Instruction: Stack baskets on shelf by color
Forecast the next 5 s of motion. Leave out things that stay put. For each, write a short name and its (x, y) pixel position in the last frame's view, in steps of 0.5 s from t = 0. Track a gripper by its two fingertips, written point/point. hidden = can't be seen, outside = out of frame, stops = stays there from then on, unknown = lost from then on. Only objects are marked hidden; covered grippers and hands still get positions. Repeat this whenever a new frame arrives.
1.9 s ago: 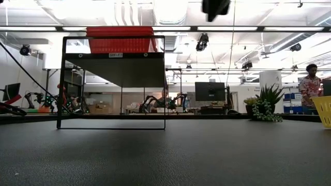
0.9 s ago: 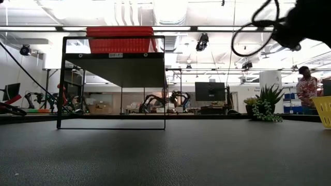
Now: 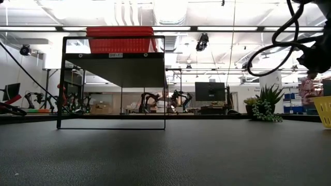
yellow plastic basket: (327, 111) (327, 111) (309, 90) (255, 63) (200, 35) (174, 24) (156, 21) (149, 25) (144, 38) hidden hidden
right gripper: outside outside outside outside (205, 34)/(207, 34) (188, 33)/(190, 33) (168, 32)/(169, 32) (161, 37)/(162, 38) (158, 48)/(159, 48) (157, 52)/(159, 54) (160, 55)/(162, 56)

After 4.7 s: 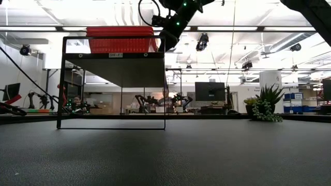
right gripper: (157, 53)/(159, 55) (162, 56)/(164, 57) (167, 58)/(168, 59) (169, 60)/(171, 61) (163, 62)/(165, 63) (164, 63)/(165, 64) (170, 57)/(172, 58) (183, 54)/(185, 55) (196, 52)/(198, 54) (204, 52)/(207, 54) (209, 60)/(212, 62)
left gripper: outside outside outside outside outside outside outside outside outside (110, 9)/(108, 11) (121, 24)/(118, 26)

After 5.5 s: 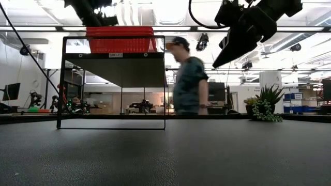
right gripper: (213, 66)/(215, 68) (214, 68)/(216, 70) (214, 68)/(216, 70) (214, 68)/(216, 70) (214, 68)/(216, 70) (211, 66)/(213, 68) (197, 57)/(198, 59) (177, 48)/(178, 49) (163, 53)/(164, 54) (156, 58)/(157, 59) (164, 58)/(165, 60)
left gripper: (112, 43)/(107, 45) (106, 50)/(102, 51) (105, 49)/(101, 51) (109, 46)/(106, 48) (108, 48)/(105, 49) (113, 39)/(110, 41) (116, 32)/(114, 34) (118, 27)/(116, 29) (117, 21)/(116, 23) (118, 14)/(117, 16) (122, 26)/(117, 29)

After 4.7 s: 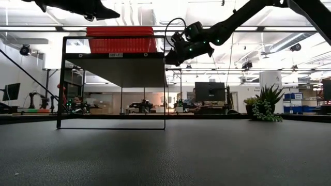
right gripper: (155, 60)/(157, 61) (170, 57)/(171, 58) (184, 69)/(188, 70) (186, 67)/(189, 70) (187, 67)/(189, 69) (180, 67)/(182, 69) (163, 68)/(164, 69) (156, 70)/(158, 72) (157, 70)/(159, 72) (158, 63)/(159, 65) (167, 53)/(169, 55)
left gripper: (120, 15)/(118, 17) (124, 33)/(117, 37) (117, 47)/(109, 50) (114, 52)/(106, 54) (116, 48)/(108, 51) (115, 44)/(108, 48) (109, 45)/(104, 49) (104, 47)/(100, 50) (104, 48)/(100, 51) (100, 51)/(96, 54) (96, 49)/(92, 51)

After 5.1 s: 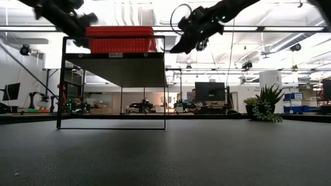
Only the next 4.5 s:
right gripper: (170, 51)/(171, 53) (190, 24)/(192, 27) (238, 18)/(241, 24) (272, 4)/(274, 25) (281, 12)/(272, 33) (275, 27)/(269, 47) (274, 30)/(268, 50) stops
left gripper: (96, 48)/(92, 50) (83, 14)/(81, 17) (82, 26)/(80, 29) (86, 43)/(85, 46) stops

